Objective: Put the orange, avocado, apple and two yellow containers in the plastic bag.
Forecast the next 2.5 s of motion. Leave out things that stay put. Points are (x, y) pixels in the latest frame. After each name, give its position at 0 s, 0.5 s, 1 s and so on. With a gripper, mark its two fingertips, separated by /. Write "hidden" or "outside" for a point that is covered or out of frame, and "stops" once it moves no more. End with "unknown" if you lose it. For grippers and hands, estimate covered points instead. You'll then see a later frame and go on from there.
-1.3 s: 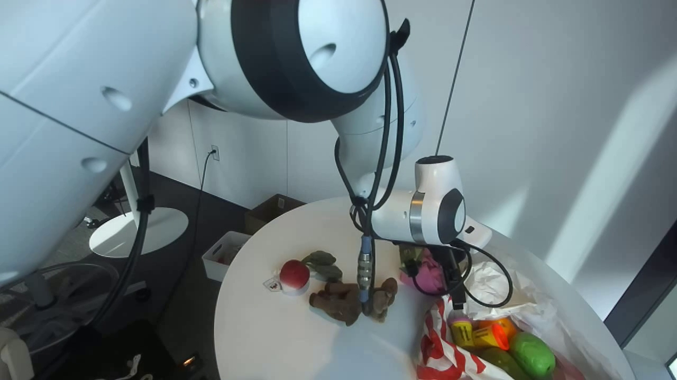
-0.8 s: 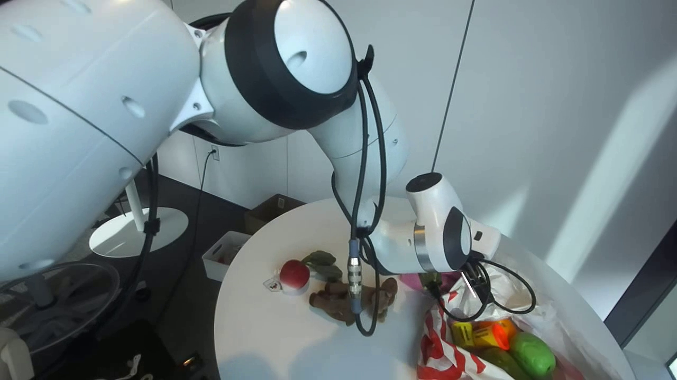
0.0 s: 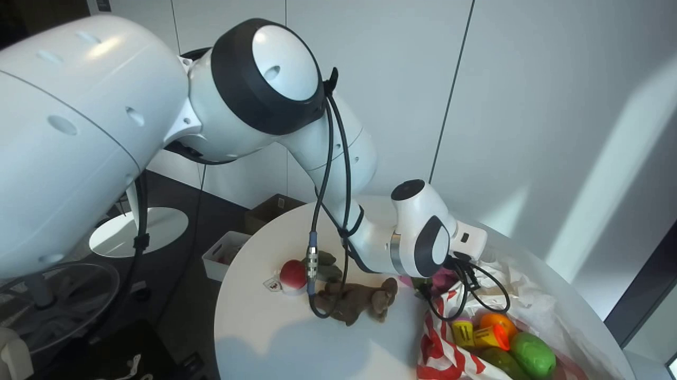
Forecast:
white and red plastic bag: (506, 334) (505, 334) (501, 335) (495, 330) (492, 326) (490, 326)
orange: (496, 328) (493, 328) (480, 325) (470, 317) (468, 312) (467, 310)
green apple: (532, 355) (530, 353) (517, 343) (507, 337) (504, 335) (502, 334)
dark green avocado: (502, 366) (502, 366) (501, 365) (494, 360) (487, 356) (486, 355)
yellow container with orange lid: (490, 336) (489, 337) (481, 338) (474, 334) (472, 329) (471, 328)
gripper: (475, 287)/(472, 283) (473, 292)/(471, 288) (456, 293)/(455, 290) (445, 281)/(444, 279) (435, 272)/(435, 270) (438, 269)/(438, 265)

